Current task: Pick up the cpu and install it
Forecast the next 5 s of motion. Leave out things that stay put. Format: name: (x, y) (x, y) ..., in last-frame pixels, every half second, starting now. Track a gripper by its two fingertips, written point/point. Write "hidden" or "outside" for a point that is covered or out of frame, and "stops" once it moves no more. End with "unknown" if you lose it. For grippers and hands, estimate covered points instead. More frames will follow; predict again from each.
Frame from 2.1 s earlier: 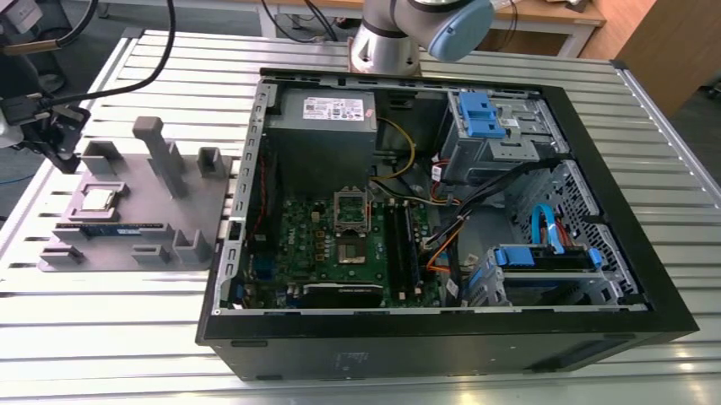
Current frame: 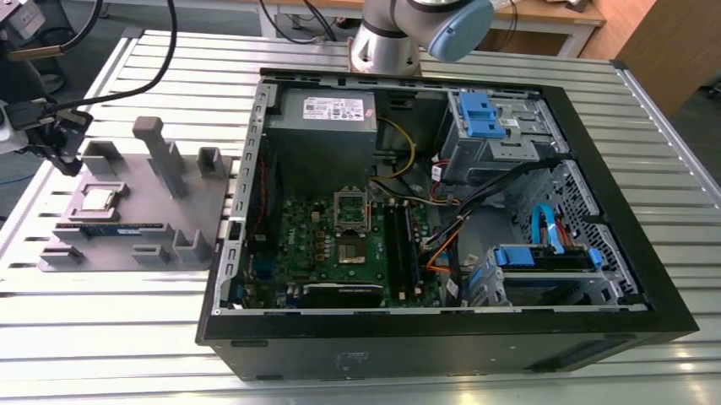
gripper: (82, 183)/(82, 183) (84, 185)/(83, 185) (85, 186)/(85, 186) (86, 187)/(85, 187) (86, 188)/(86, 188) (87, 189)/(87, 189) (87, 189)/(87, 189) (88, 189)/(87, 189) (88, 193)/(87, 193) (90, 196)/(89, 196) (93, 199)/(93, 199)

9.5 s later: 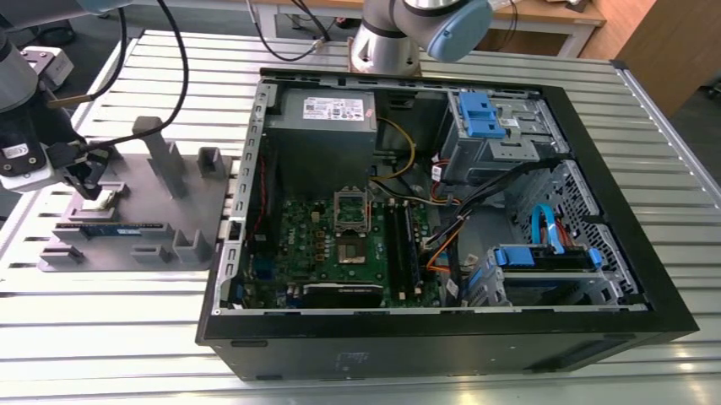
gripper: (103, 206)/(102, 205) (103, 206)/(102, 205) (109, 206)/(96, 205) (117, 205)/(86, 204) (119, 205)/(84, 204) stops

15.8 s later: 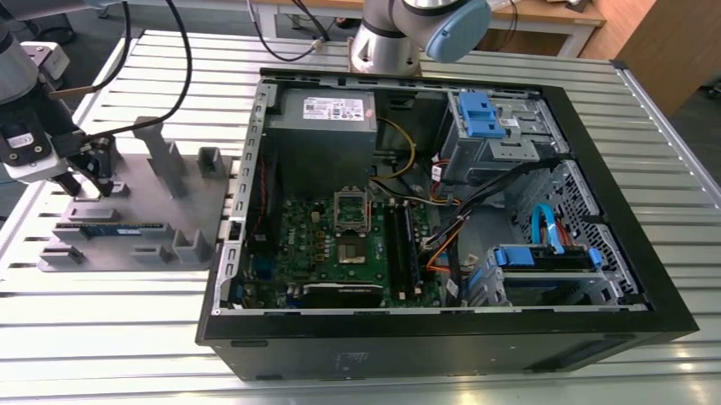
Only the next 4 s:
silver square CPU: (90, 189) (89, 187) (87, 186) (86, 185) (85, 184) (84, 183) (81, 179) (75, 173) (72, 169)
gripper: (114, 201)/(87, 202) (114, 201)/(87, 202) (112, 199)/(84, 199) (110, 196)/(82, 197) (110, 196)/(82, 197) (109, 195)/(81, 196) (106, 191)/(78, 192) (102, 185)/(73, 186) (96, 178)/(66, 179)

